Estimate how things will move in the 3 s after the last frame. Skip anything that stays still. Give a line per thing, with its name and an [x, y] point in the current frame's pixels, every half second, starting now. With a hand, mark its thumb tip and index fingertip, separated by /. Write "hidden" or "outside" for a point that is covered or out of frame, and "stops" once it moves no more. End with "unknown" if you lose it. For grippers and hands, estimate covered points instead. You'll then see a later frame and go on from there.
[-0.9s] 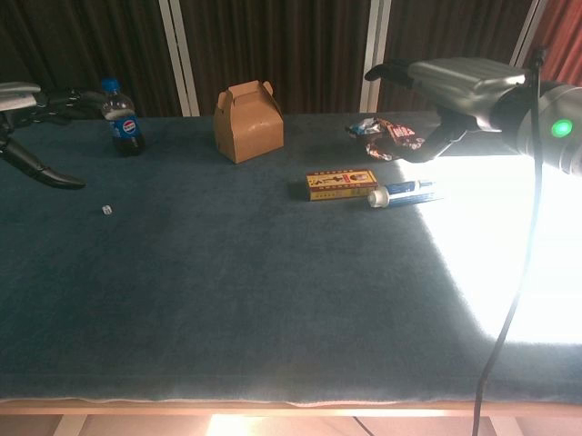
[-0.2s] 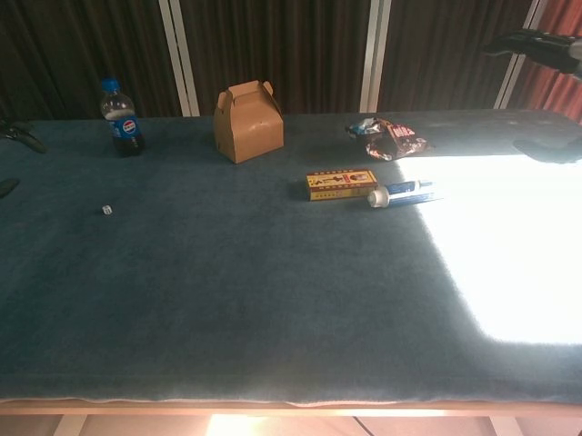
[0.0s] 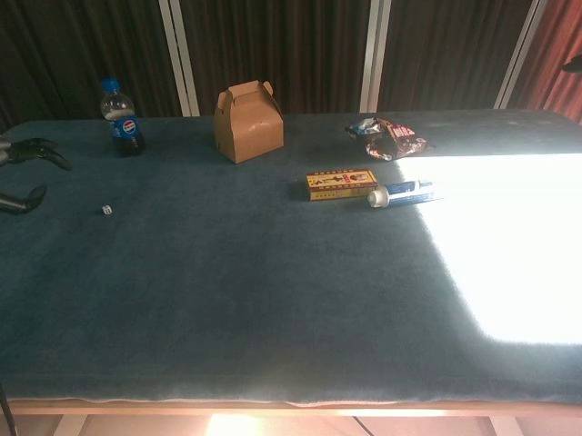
left robot hand: [44, 188]/[70, 168] [84, 208]/[100, 189] [93, 221]/[107, 205] [92, 225]/[108, 211] [88, 224]/[104, 207] [0, 191]/[27, 152] outside
right robot hand: [580, 163]/[562, 68] [580, 200]/[556, 116] [580, 207]/[562, 124] [580, 212]/[564, 129] [580, 213]/[566, 130] outside outside

